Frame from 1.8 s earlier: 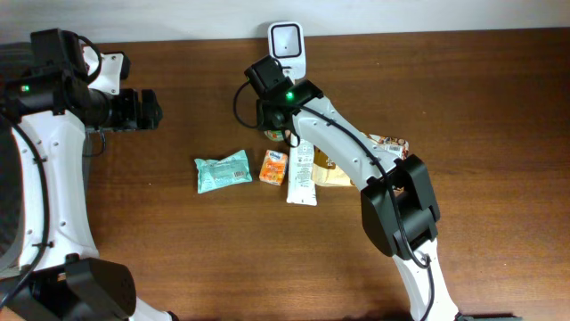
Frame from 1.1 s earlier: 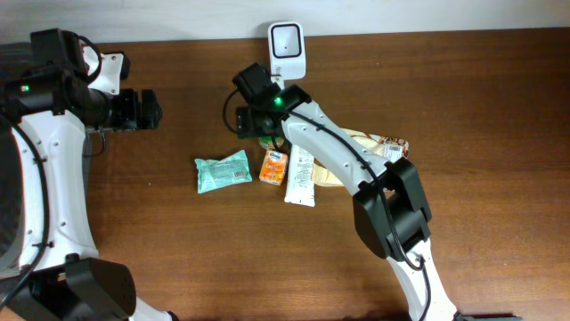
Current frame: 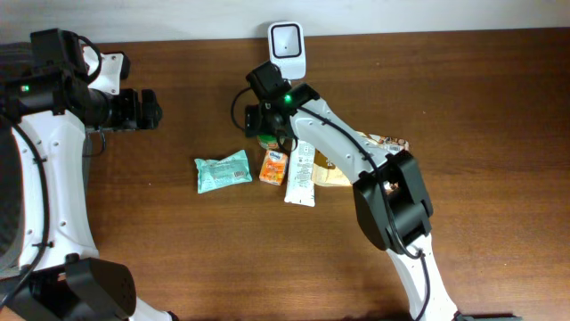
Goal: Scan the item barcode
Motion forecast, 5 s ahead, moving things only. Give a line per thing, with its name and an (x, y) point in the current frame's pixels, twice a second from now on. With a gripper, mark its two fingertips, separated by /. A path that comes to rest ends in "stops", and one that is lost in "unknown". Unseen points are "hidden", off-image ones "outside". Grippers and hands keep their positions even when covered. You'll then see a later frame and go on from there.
green-lidded jar: (268, 138) (257, 130) (271, 105) (288, 90) hidden (282, 24) (286, 42) (291, 61) (342, 80) (405, 99) (468, 118)
robot's right gripper: (252, 126)/(285, 127) (262, 128)/(285, 129) (271, 92)/(278, 89) (306, 92)/(309, 82) (275, 45)/(292, 25) (281, 32)/(283, 11) (286, 39)/(286, 18) (278, 46)/(292, 20) (384, 97)/(403, 89) (456, 117)/(474, 120) (472, 109)/(504, 113)

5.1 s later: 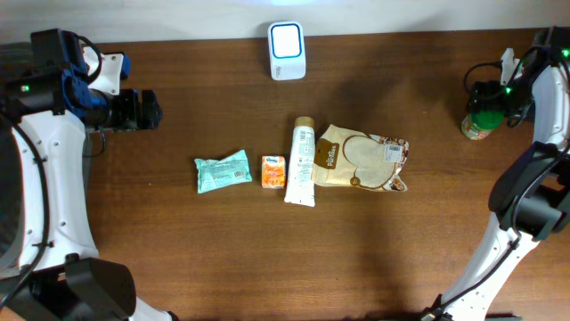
beige and brown pouch: (360, 160) (360, 160) (360, 160) (360, 160) (360, 160) (361, 162) (371, 164) (375, 166) (371, 173) (373, 166) (377, 153)
robot's left gripper: (116, 118)/(161, 114) (116, 118)/(161, 114) (140, 109)/(179, 104) (292, 128)/(292, 128) (315, 149)/(315, 149) (300, 142)/(302, 142) (308, 144)/(312, 145) (300, 135)/(305, 136) (302, 136)/(307, 137) (303, 136)/(308, 137) (314, 138)/(319, 140)
robot's right gripper: (468, 108)/(507, 114) (435, 106)/(469, 117) (390, 158)/(411, 165) (391, 169)/(412, 178) (363, 169)/(375, 173) (378, 188)/(379, 188) (400, 144)/(408, 146) (376, 122)/(384, 124) (332, 136)/(341, 138) (372, 186)/(383, 188) (376, 153)/(389, 150)

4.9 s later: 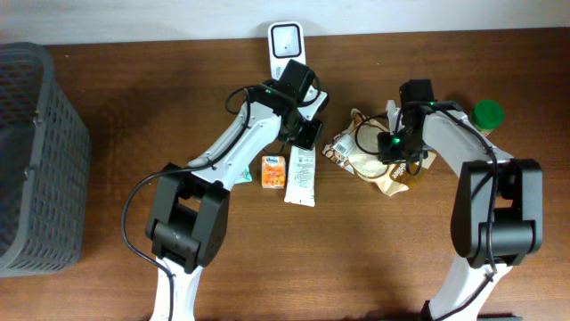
beige and brown pouch: (379, 154) (369, 150) (367, 149) (367, 149) (367, 150) (360, 146) (349, 147) (347, 159) (343, 166) (336, 168) (344, 147)
white tube with gold cap: (302, 162) (302, 162) (302, 162) (302, 162) (302, 162) (300, 162) (297, 163) (293, 165) (290, 166) (282, 167) (282, 169)
orange tissue pack: (273, 172) (273, 172) (273, 172) (273, 172) (273, 172) (273, 172) (272, 174) (269, 175) (266, 174) (258, 175) (256, 175)
robot's left gripper: (311, 139)/(316, 141) (326, 136)/(332, 138) (339, 140)/(341, 142) (333, 146)/(333, 146) (339, 158)/(339, 158) (339, 160)/(339, 160) (338, 162)/(338, 162) (337, 163)/(337, 163) (330, 160)/(330, 160) (321, 155)/(321, 155) (242, 97)/(249, 97)
robot's right gripper: (381, 158)/(393, 157) (364, 155)/(376, 152) (406, 130)/(416, 133) (415, 153)/(426, 160) (409, 161)/(423, 170) (361, 145)/(373, 149) (347, 135)/(350, 136) (370, 162)/(370, 162) (350, 168)/(361, 174) (341, 166)/(341, 166) (356, 145)/(356, 145)

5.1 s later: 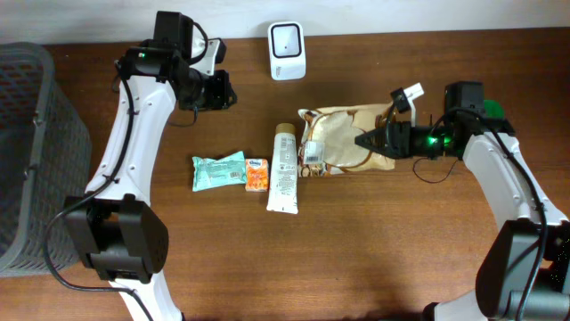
beige and brown pouch: (347, 139) (392, 92) (374, 56) (352, 66) (324, 27) (283, 2) (265, 7) (265, 12) (264, 11) (265, 10) (296, 18)
robot's left gripper: (229, 100)/(238, 99) (197, 106)/(238, 104) (175, 109)/(217, 105) (129, 120)/(170, 107) stops
robot's right gripper: (358, 141)/(358, 141) (406, 98)/(406, 98) (378, 61)/(378, 61) (366, 61)/(366, 61) (327, 29)/(328, 29) outside outside (283, 2)/(283, 2) (283, 3)/(283, 3) (284, 1)/(284, 1) (328, 5)/(329, 5)

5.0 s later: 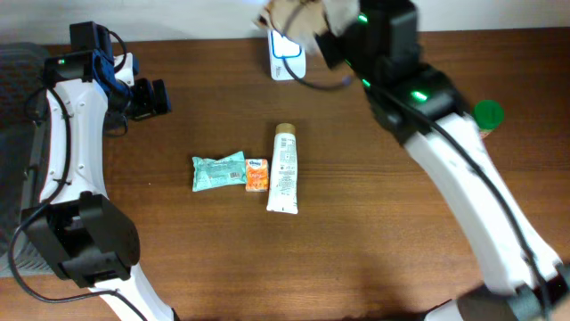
beige and brown pouch: (296, 18) (401, 178) (458, 179) (458, 185) stops
white tube with gold cap: (283, 169) (283, 169) (283, 169) (283, 169) (283, 169) (282, 169) (282, 169) (294, 147) (298, 100) (298, 52) (302, 39)
robot's right gripper: (328, 5)/(329, 5) (415, 155)/(415, 155) (491, 158)/(507, 168) (377, 125)/(404, 132) (300, 158)/(320, 159) (283, 169)/(292, 171) (277, 172)/(277, 172) (300, 139)/(300, 139) (299, 122)/(299, 122) (304, 39)/(305, 38) (307, 46)/(307, 45)

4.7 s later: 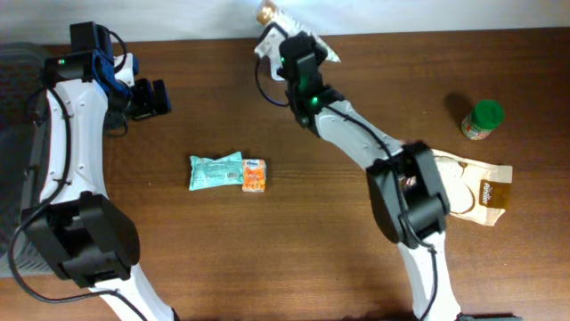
white tube with gold cap: (297, 33) (305, 42) (313, 52) (317, 61) (335, 145) (409, 157) (460, 174) (464, 186) stops
robot's right gripper: (301, 38)/(301, 37) (308, 49)/(308, 49) (316, 54)/(317, 54) (309, 87)/(309, 87) (334, 145)/(334, 145) (426, 158)/(426, 158) (456, 162)/(466, 174) (406, 152)/(422, 159) (261, 168)/(272, 169) (229, 196)/(232, 195) (241, 197)/(244, 197)

